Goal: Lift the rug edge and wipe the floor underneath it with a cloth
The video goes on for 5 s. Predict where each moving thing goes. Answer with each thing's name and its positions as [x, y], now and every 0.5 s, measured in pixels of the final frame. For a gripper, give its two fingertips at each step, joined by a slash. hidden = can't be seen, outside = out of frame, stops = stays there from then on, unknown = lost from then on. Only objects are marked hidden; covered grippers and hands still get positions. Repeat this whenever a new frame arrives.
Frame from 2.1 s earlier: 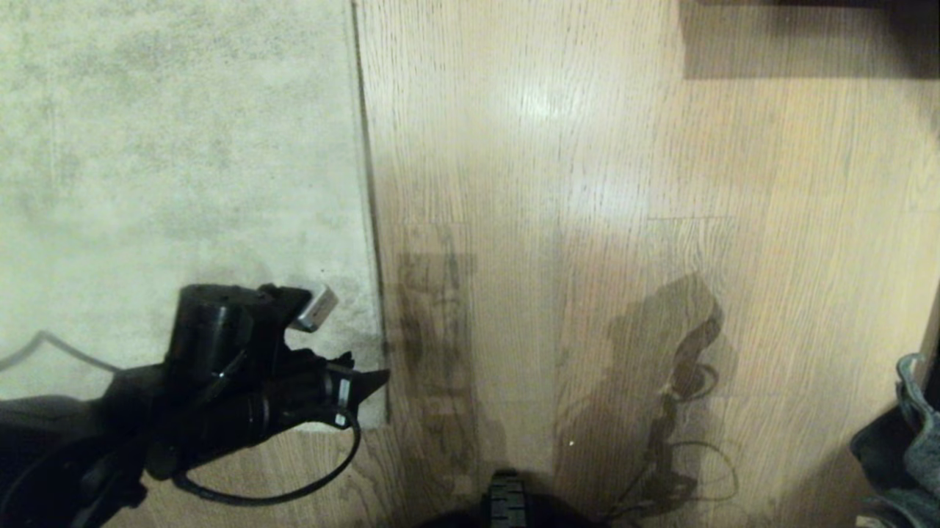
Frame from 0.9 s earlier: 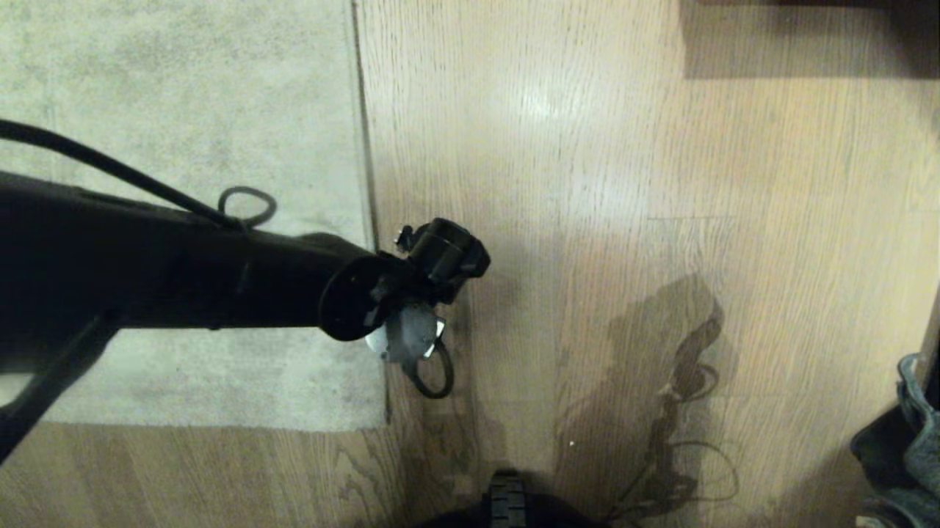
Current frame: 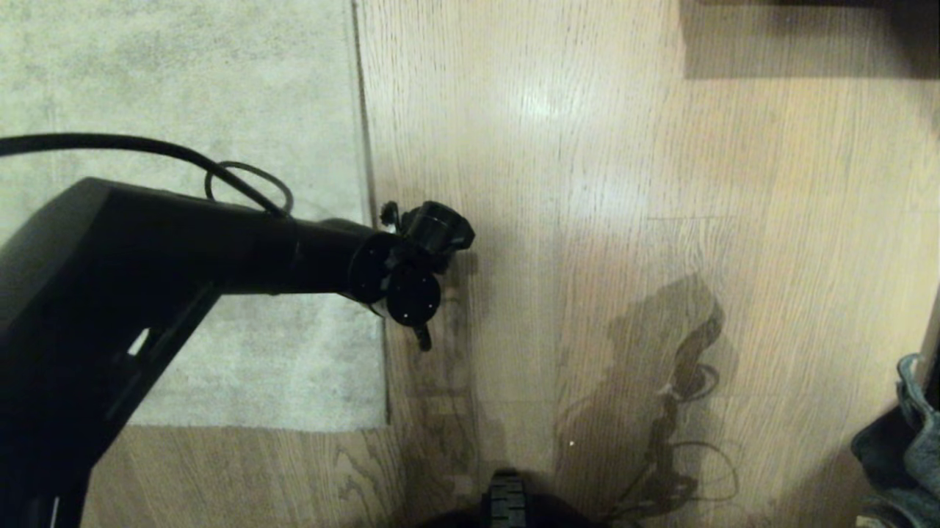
light grey rug: [185, 214] [185, 214] [185, 214] [185, 215] [183, 216] [182, 217] [181, 217] [178, 214] [176, 209] [174, 206] [173, 200]
robot's left gripper: [330, 268]/[390, 295] [326, 264]/[385, 287] [319, 259]/[378, 283] [313, 256]/[373, 279] [294, 287]/[353, 316] [299, 309]/[358, 341] [293, 346]/[352, 377] [263, 374]/[323, 411] [285, 396]/[310, 411] [304, 409]/[309, 412] [257, 367]/[262, 370]

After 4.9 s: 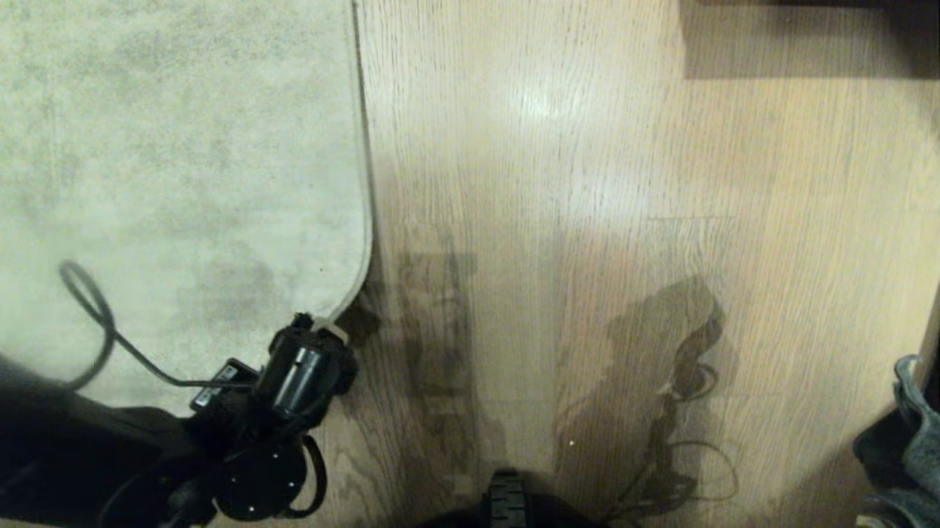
light grey rug: [173, 201] [169, 193] [165, 184] [162, 183] [159, 183] [157, 183] [157, 183] [159, 190] [168, 195] [179, 204] [183, 208]
robot's left gripper: [266, 376]/[272, 379] [213, 319]/[220, 322] [178, 309]/[186, 312] [147, 324]/[155, 327] [140, 333]/[148, 336] [133, 338]/[141, 341] [126, 342]/[135, 345] [114, 353]/[123, 356] [109, 357]/[118, 360] [106, 360]/[116, 362] [104, 363]/[113, 366]

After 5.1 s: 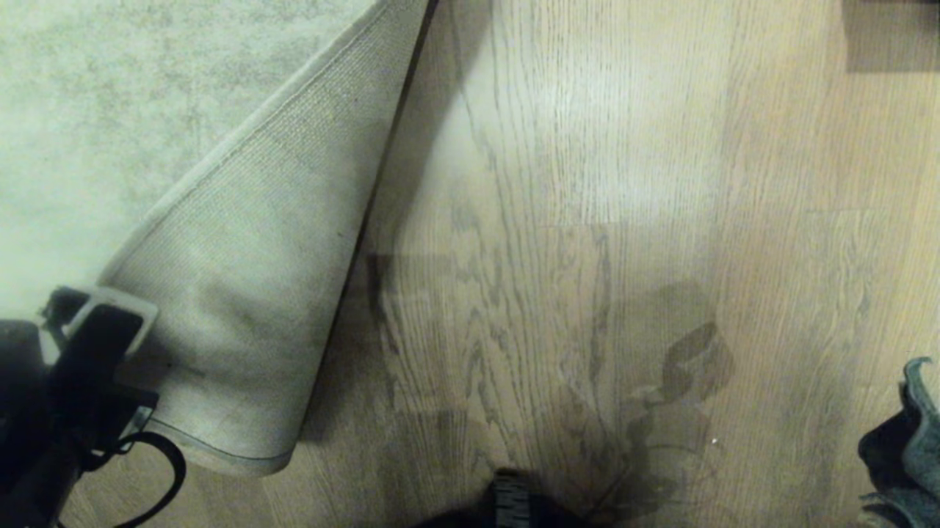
dark grey cloth: [906, 458] [905, 458] [905, 458] [905, 458] [905, 458] [905, 458] [905, 458] [899, 452] [888, 441] [876, 430] [739, 421]
robot's left gripper: [105, 363]/[114, 366] [105, 364]/[114, 366] [106, 371]/[115, 373] [106, 375]/[115, 378] [91, 369]/[101, 371] [64, 360]/[75, 361] [72, 367]/[82, 368] [141, 377]/[150, 379] [200, 386]/[208, 388] stops
robot's right gripper: outside outside outside outside outside outside outside outside outside outside [787, 449]/[787, 447]

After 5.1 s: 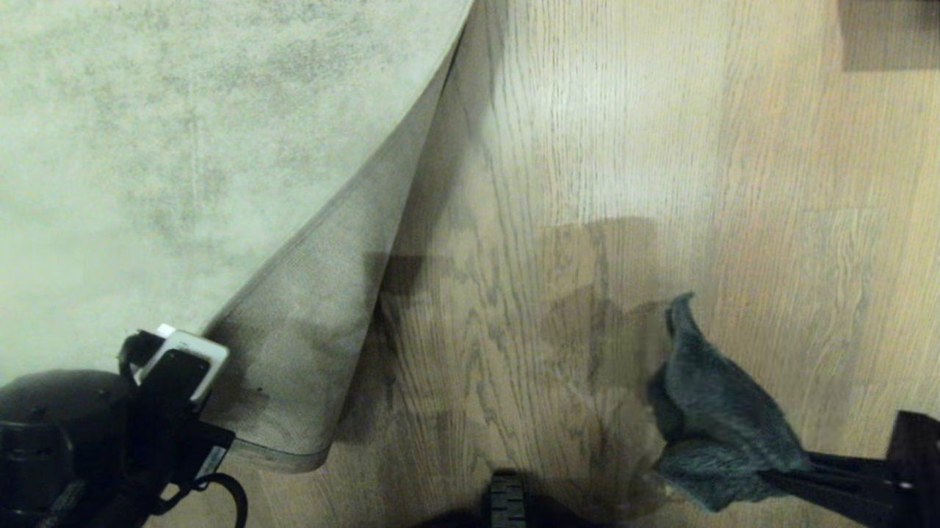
dark grey cloth: [720, 419] [508, 424] [449, 378] [458, 353] [475, 323] [496, 292] [430, 351] [354, 427] [350, 397] [416, 312] [458, 285]
robot's left gripper: [203, 392]/[211, 394] [200, 395]/[208, 398] [201, 396]/[208, 398] [202, 399]/[209, 401] [202, 402]/[210, 404] [200, 407]/[207, 409] [199, 407]/[207, 410] [195, 414]/[203, 417] [185, 429]/[192, 431] stops
robot's right gripper: [756, 451]/[756, 449] [527, 457]/[527, 454] [443, 405]/[444, 403] [458, 376]/[459, 375] [482, 320]/[483, 319] [504, 310]/[505, 309] [427, 386]/[428, 384] [356, 478]/[358, 476] [342, 449]/[344, 447] [408, 336]/[410, 335] [457, 289]/[459, 288]

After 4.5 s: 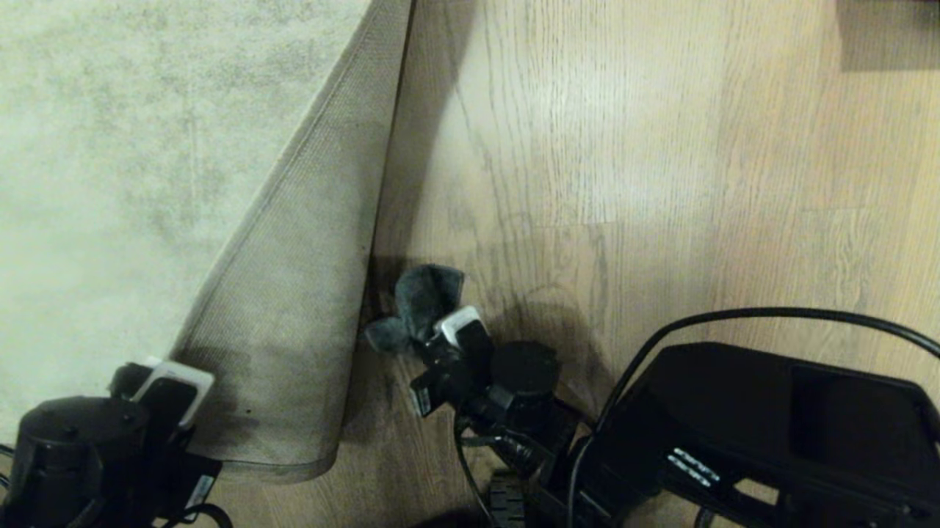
dark grey cloth: [420, 309] [461, 283] [477, 292] [442, 379] [443, 401] [463, 347] [483, 293] [492, 277] [474, 325] [444, 341] [446, 325]
robot's left gripper: [184, 433]/[191, 436] [184, 433]/[192, 436] [183, 436]/[191, 438] [182, 438]/[190, 440] [181, 444]/[189, 447] [178, 454]/[186, 456] [179, 456]/[186, 459] [183, 458]/[190, 461] [196, 468]/[203, 471] [204, 471]/[210, 475] [211, 479]/[217, 482]
robot's right gripper: [412, 332]/[413, 331] [460, 287]/[462, 286] [469, 311]/[471, 310] [438, 428]/[440, 426] [440, 434]/[441, 432] [467, 345]/[468, 344] [486, 289]/[487, 288] [493, 322]/[494, 321] [479, 362]/[481, 361] [439, 371]/[440, 370] [446, 333]/[448, 332]

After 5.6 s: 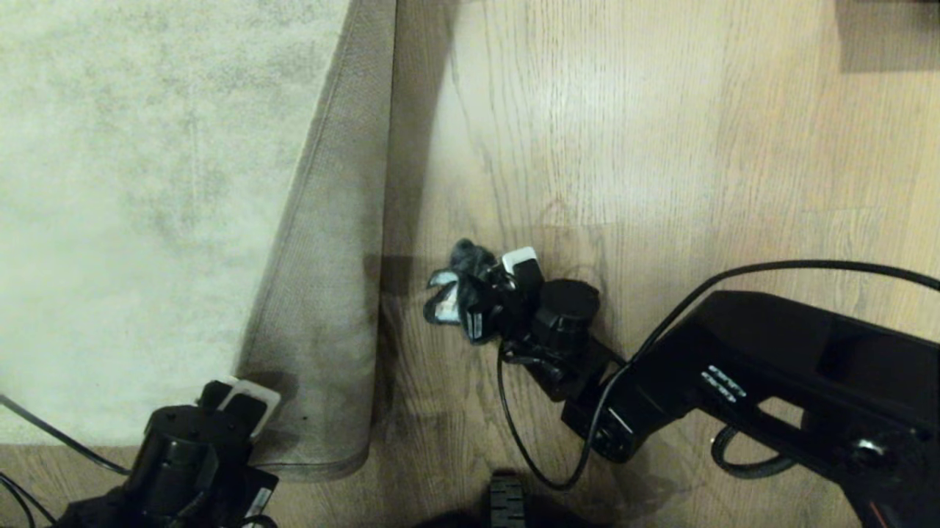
light grey rug: [191, 226] [196, 220] [201, 214] [203, 211] stops
dark grey cloth: [466, 290] [504, 249] [543, 208] [677, 229] [802, 280] [861, 385] [868, 451] [860, 481] [878, 477] [899, 471] [899, 471]
robot's left gripper: [240, 456]/[247, 459] [253, 430]/[259, 432] [241, 409]/[248, 409] [233, 395]/[240, 395] [233, 395]/[241, 396] [236, 395]/[244, 396] [239, 397]/[246, 397] [242, 398]/[250, 399] [248, 394]/[255, 395] [253, 397]/[260, 398] [259, 399]/[266, 400]
robot's right gripper: [481, 270]/[482, 269] [506, 222]/[507, 222] [555, 193]/[557, 193] [654, 186]/[656, 185] [849, 301]/[851, 301] [915, 399]/[917, 398] outside outside outside outside outside

